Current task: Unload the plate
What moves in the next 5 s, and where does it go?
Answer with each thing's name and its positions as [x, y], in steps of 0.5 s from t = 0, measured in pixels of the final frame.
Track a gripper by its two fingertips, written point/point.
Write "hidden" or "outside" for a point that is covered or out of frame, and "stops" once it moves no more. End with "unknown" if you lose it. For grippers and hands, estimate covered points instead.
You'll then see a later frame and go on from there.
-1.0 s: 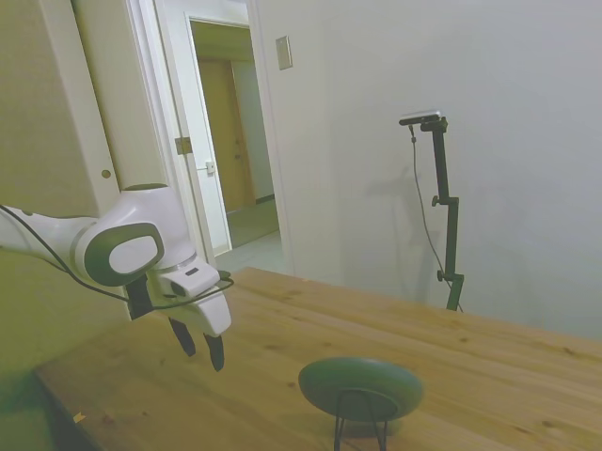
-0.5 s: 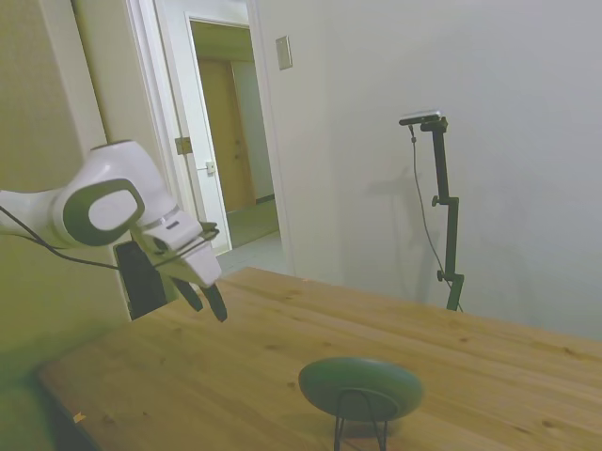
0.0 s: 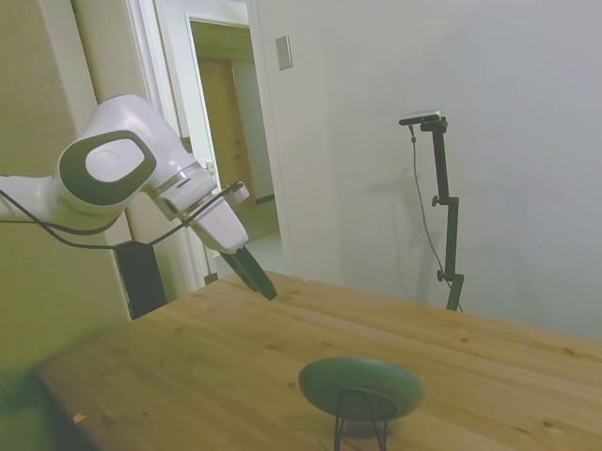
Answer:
green plate: [361, 389] [361, 389] [361, 389] [361, 389] [361, 389] [356, 392] [355, 389] [342, 354] [295, 299] [272, 294] [273, 315]
gripper: [274, 294]/[260, 287] [333, 338]/[317, 319] [349, 374]/[332, 350] [359, 383]/[344, 360] [366, 389]/[355, 369] [376, 382]/[370, 371] [374, 375]/[374, 374] [370, 353]/[370, 353] [315, 272]/[315, 272] [289, 285]/[289, 285] [293, 322]/[293, 322]

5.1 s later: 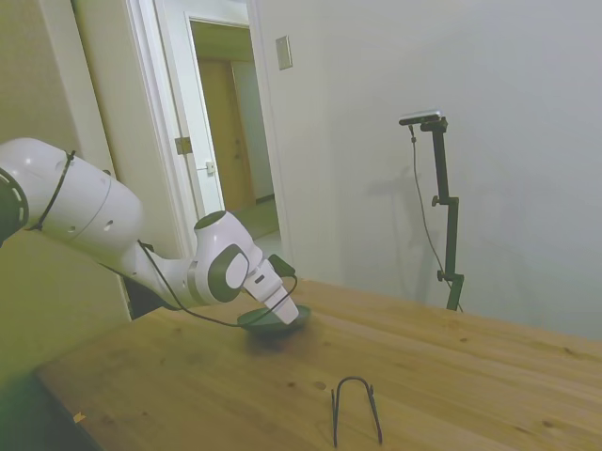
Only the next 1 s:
gripper: [294, 325]/[294, 325] [294, 335]/[294, 335] [288, 309]/[281, 303]

